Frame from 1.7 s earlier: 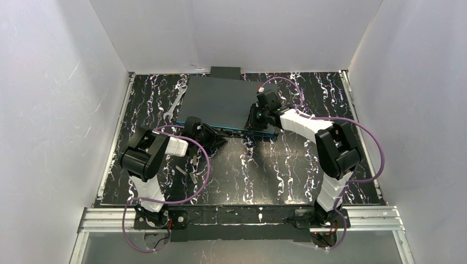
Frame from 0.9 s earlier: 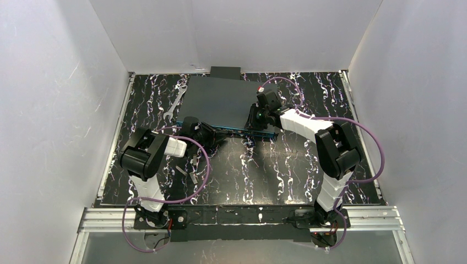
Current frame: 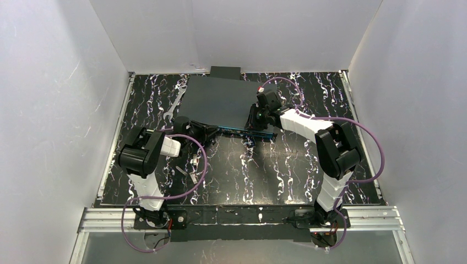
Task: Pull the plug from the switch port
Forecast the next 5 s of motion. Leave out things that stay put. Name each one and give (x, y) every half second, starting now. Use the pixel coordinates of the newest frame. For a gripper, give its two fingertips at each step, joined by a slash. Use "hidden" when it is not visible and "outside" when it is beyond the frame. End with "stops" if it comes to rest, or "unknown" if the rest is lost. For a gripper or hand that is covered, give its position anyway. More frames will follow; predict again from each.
right gripper: (247, 127)/(253, 129) (247, 127)/(254, 130) (250, 130)/(257, 132) (251, 131)/(258, 133) (251, 131)/(258, 133) (251, 131)/(258, 133) (251, 131)/(258, 133) (251, 131)/(258, 133) (252, 131)/(258, 133) (242, 134)/(248, 136) (235, 139)/(241, 140)

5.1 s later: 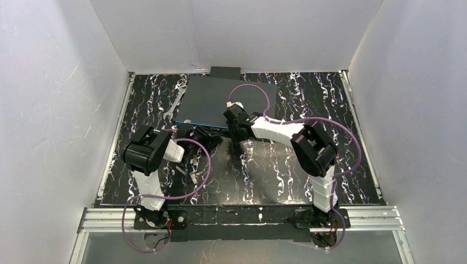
right gripper: (233, 140)/(239, 141) (232, 138)/(238, 139) (231, 137)/(236, 139) (227, 136)/(233, 139) (226, 136)/(232, 139) (227, 136)/(233, 139) (230, 140)/(236, 143) (235, 144)/(241, 147) (255, 115)/(263, 119) stops

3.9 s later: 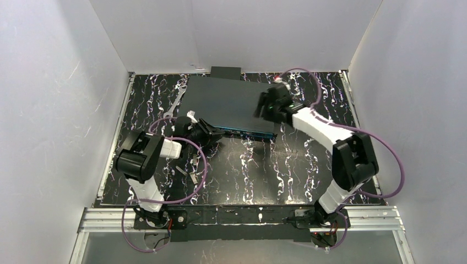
dark network switch with blue front: (228, 106) (227, 106) (226, 107) (225, 107) (225, 107) (224, 107) (223, 107) (222, 107) stops
right gripper: (255, 115)/(263, 119) (254, 116)/(262, 119) (253, 116)/(261, 120) (252, 117)/(260, 120) (251, 117)/(259, 120) (250, 118)/(258, 121) (249, 118)/(257, 121) (248, 119)/(255, 121) stops

